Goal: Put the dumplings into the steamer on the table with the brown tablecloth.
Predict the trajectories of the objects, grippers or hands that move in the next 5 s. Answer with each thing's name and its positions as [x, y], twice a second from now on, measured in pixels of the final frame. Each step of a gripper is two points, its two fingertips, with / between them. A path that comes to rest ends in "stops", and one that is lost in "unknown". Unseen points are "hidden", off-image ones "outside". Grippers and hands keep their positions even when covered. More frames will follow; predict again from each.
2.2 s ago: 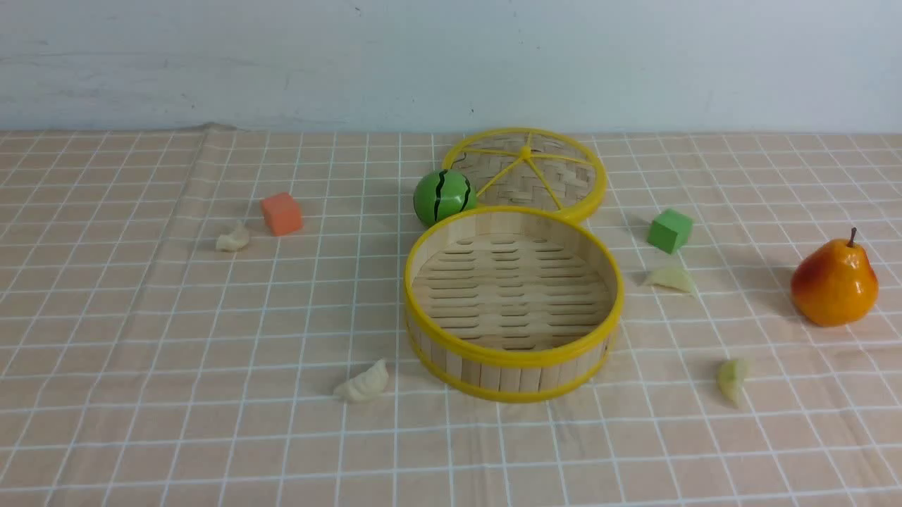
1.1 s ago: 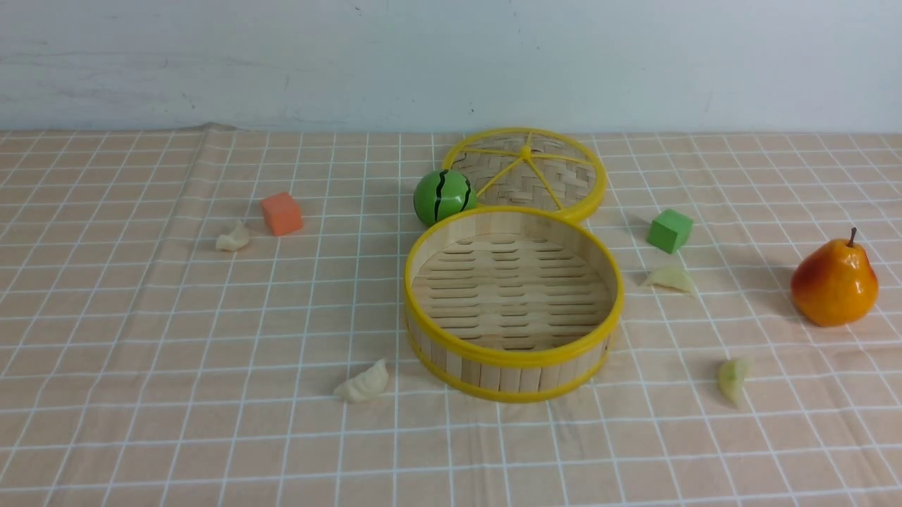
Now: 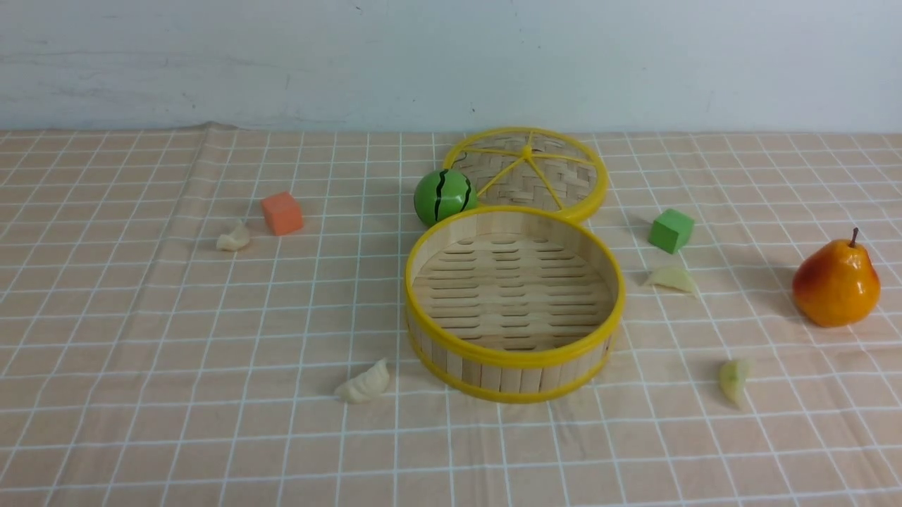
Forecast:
white dumpling: [234, 238] [234, 238] [234, 238] [234, 238] [234, 238] hidden hidden hidden [482, 266] stops
robot's left gripper: outside outside [107, 266]/[107, 266] [205, 187]/[220, 185] [203, 189]/[257, 181] [227, 234]/[249, 230] [368, 112]/[392, 108] [495, 244]/[516, 249] [468, 218]/[515, 226] [363, 258]/[410, 269] [377, 371]/[413, 387]
robot's right gripper: outside outside [898, 384]/[900, 384] [757, 424]/[759, 423] [737, 431]/[739, 429] [728, 440]/[730, 438] [724, 441]/[727, 439] [711, 450]/[714, 449] [709, 449]/[713, 447] stops

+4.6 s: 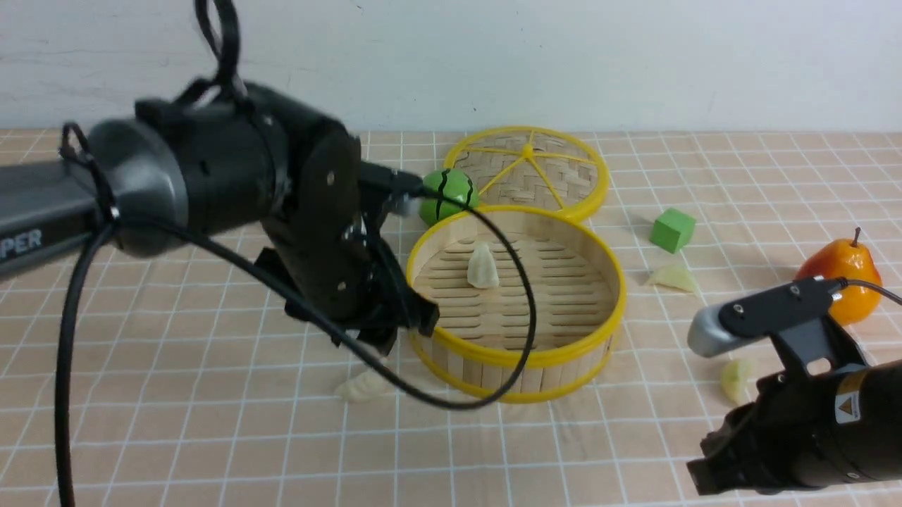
white dumpling: [364, 382] [352, 378] [402, 339] [486, 304] [483, 334] stops
pale green dumpling: [672, 279] [672, 279] [672, 279] [672, 279] [672, 279] [672, 279] [677, 283] [679, 296] [682, 298] [681, 243] [622, 240]
robot's left gripper: [354, 323]/[397, 338] [378, 372]/[409, 384] [414, 267]/[428, 269] [509, 313]/[523, 317] [474, 210]/[522, 223] [239, 232]/[239, 232] outside [106, 497]/[106, 497] [109, 492]/[109, 492] [111, 490]/[111, 490] [121, 479]/[121, 479]
robot's right gripper: [706, 455]/[711, 453] [703, 451]/[708, 449] [700, 445]/[706, 443] [697, 443]/[703, 440] [709, 446]/[717, 443] [753, 300]/[791, 297] [666, 261]/[700, 254] [655, 283]/[667, 281] [653, 307]/[688, 294] [668, 273]/[677, 270] [601, 172]/[611, 170]

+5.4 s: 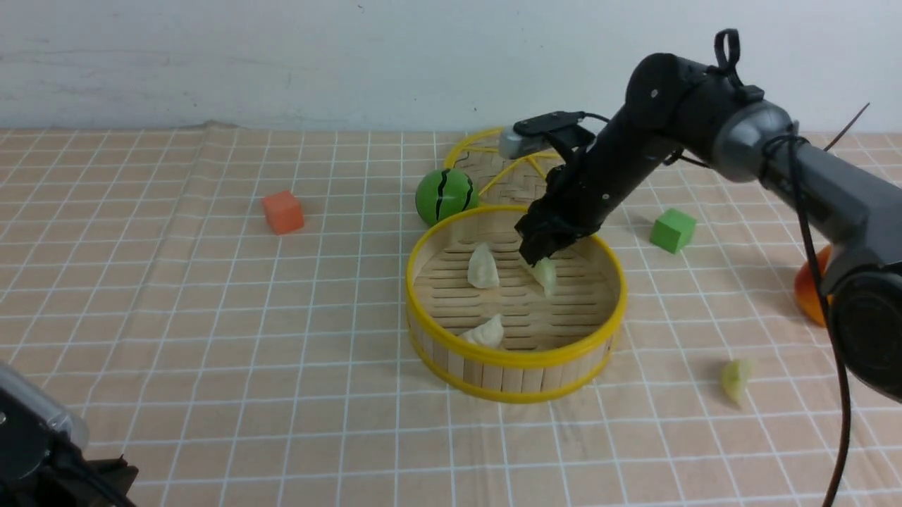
pale green dumpling: [734, 380] [734, 380] [737, 383] [727, 377] [641, 355] [555, 333] [520, 324] stops
robot's left gripper: [123, 478]/[123, 478] [128, 483]/[128, 483] [138, 489]/[140, 490] [139, 488]/[142, 490] [143, 481]/[148, 484] [142, 476]/[148, 481] [141, 476]/[148, 481] [140, 475]/[150, 482] [138, 478]/[148, 486] [134, 485]/[145, 493] [133, 484]/[146, 494]
robot's right gripper: [524, 258]/[538, 252] [610, 109]/[664, 96] [720, 387]/[770, 380] [701, 384]/[721, 381] [516, 308]/[532, 298] [540, 269]/[589, 248] outside [866, 414]/[868, 413] outside outside outside

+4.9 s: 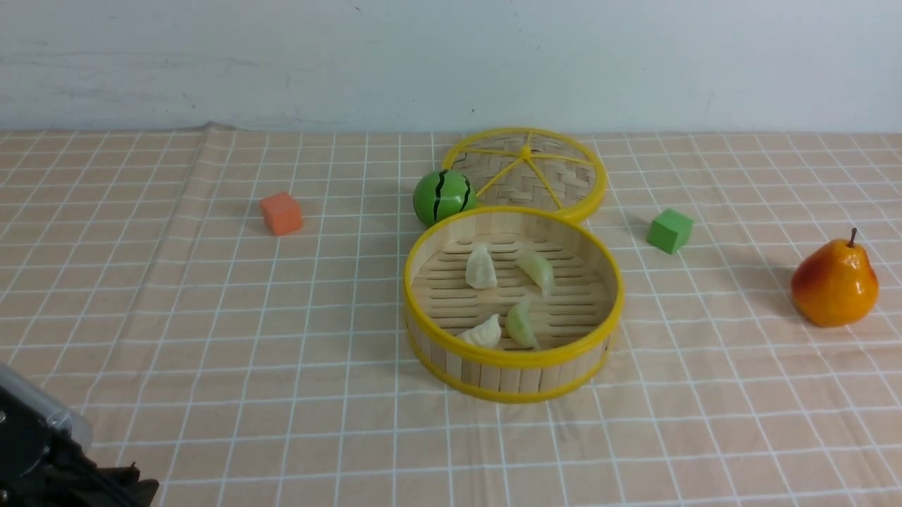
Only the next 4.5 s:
robot's left gripper: [133, 485]/[146, 494] [133, 484]/[146, 494] [132, 484]/[147, 495] [131, 483]/[148, 495] outside outside outside outside stops

